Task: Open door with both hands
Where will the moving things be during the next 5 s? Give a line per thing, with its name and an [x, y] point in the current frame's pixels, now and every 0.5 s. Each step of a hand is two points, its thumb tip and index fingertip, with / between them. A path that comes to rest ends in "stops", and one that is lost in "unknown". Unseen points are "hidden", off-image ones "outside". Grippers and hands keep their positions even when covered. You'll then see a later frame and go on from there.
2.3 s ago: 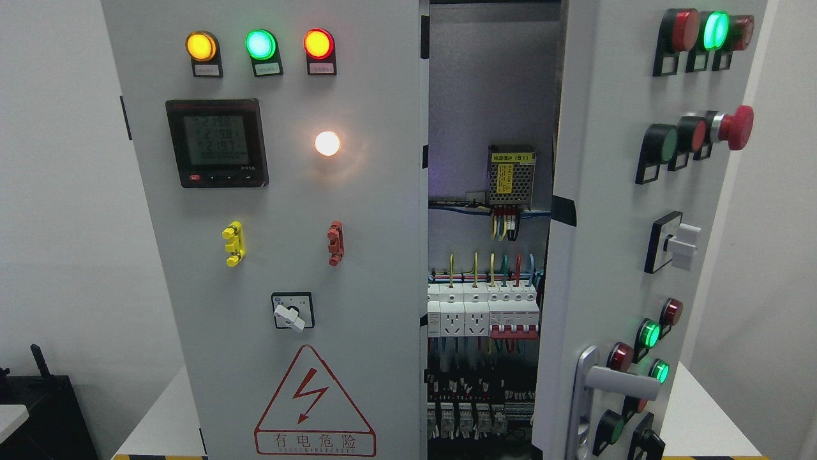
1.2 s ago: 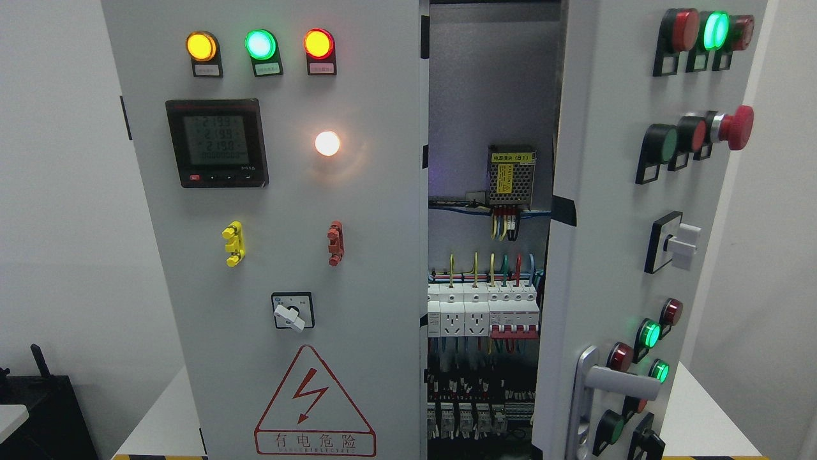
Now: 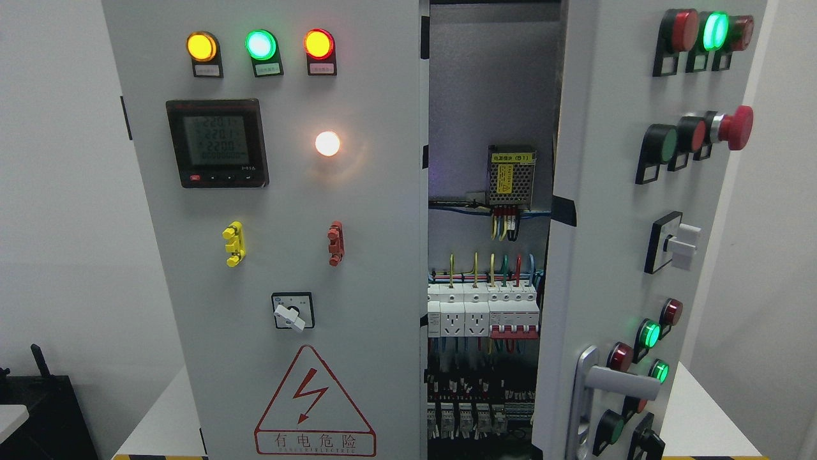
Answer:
left hand: outside outside outside outside outside [126, 447]/[227, 413] [141, 410]/[244, 382] [169, 356]/[278, 339] [224, 304]/[325, 320] [239, 212]/[357, 246] [280, 178]/[396, 233]

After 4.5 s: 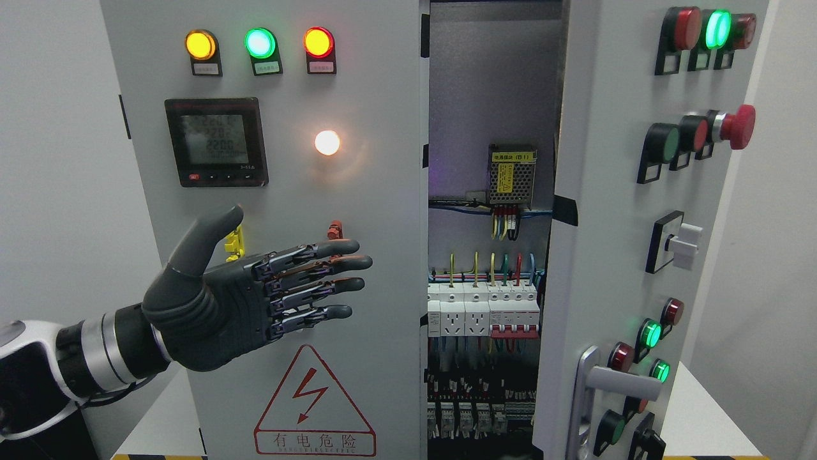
grey cabinet door with handle and push buttons: [646, 225] [646, 225] [646, 225] [646, 225] [646, 225] [651, 226] [668, 227] [700, 231] [720, 236] [741, 242] [748, 245]
left hand: [239, 211]/[357, 245] [281, 178]/[397, 233] [342, 183]/[448, 243] [404, 183]/[505, 246] [461, 181]/[561, 245] [508, 179]/[602, 243] [553, 180]/[641, 246] [601, 186]/[685, 254] [667, 195]/[745, 269] [733, 204]/[804, 283] [781, 216]/[816, 301]

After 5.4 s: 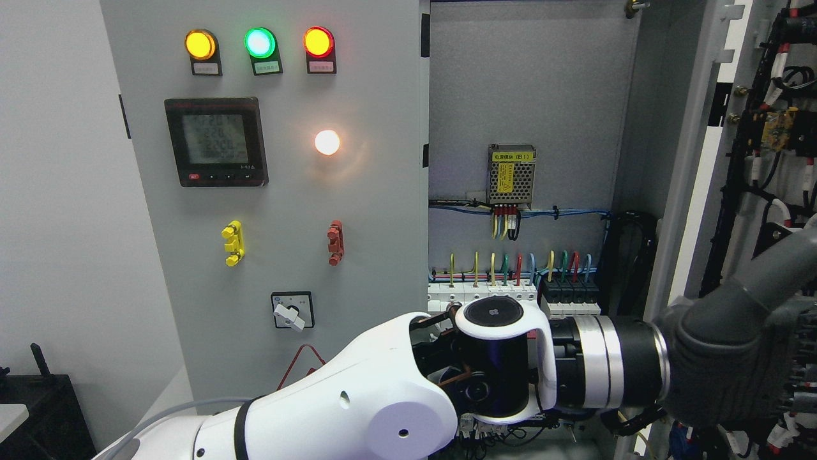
left hand: [816, 227]/[816, 317] [816, 218]/[816, 304] [816, 210]/[816, 291] [816, 223]/[816, 304] [809, 225]/[816, 300] [732, 232]/[775, 292] [571, 282]/[645, 328] [443, 382]/[510, 410] [386, 447]/[452, 459] outside outside

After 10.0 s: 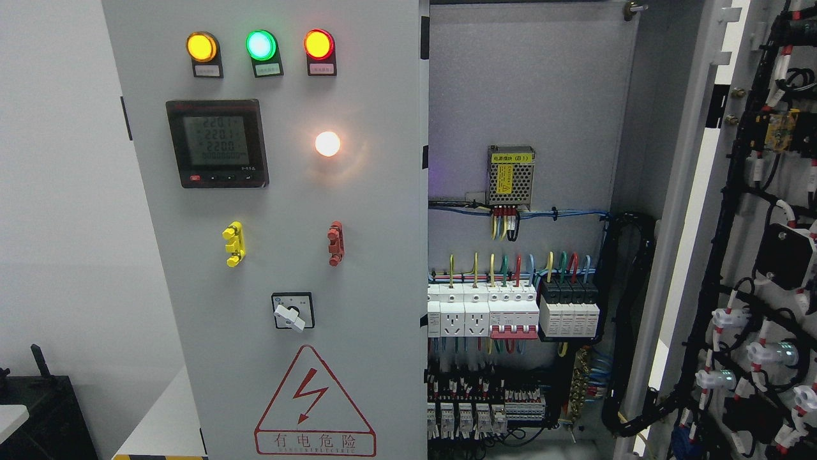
right hand: outside outside outside outside outside [514, 441]/[484, 405] [506, 421]/[478, 389] [503, 405]/[475, 379] [496, 393]/[469, 370] [488, 382]/[460, 362] [482, 373]/[452, 355]

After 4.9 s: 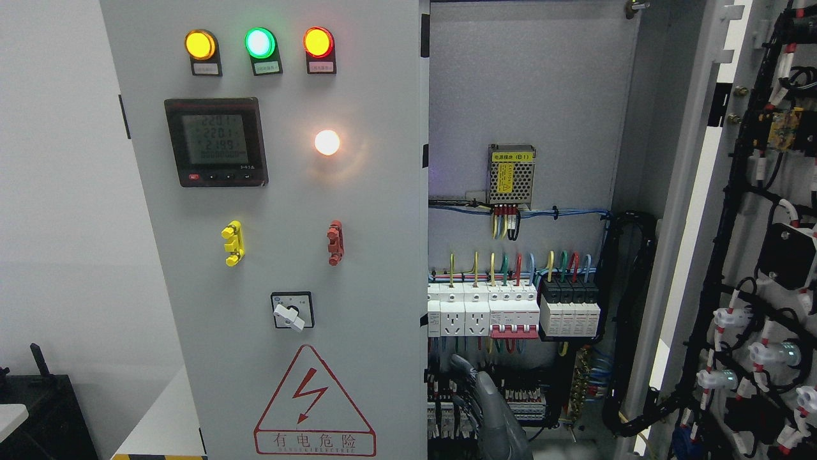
right hand: [483, 374]/[453, 356] [480, 365]/[449, 349] [477, 362]/[446, 347] [474, 359]/[442, 345] [471, 357]/[438, 344] [472, 352]/[438, 341] [470, 351]/[432, 340] [468, 350]/[428, 341] [467, 347]/[426, 340] stops

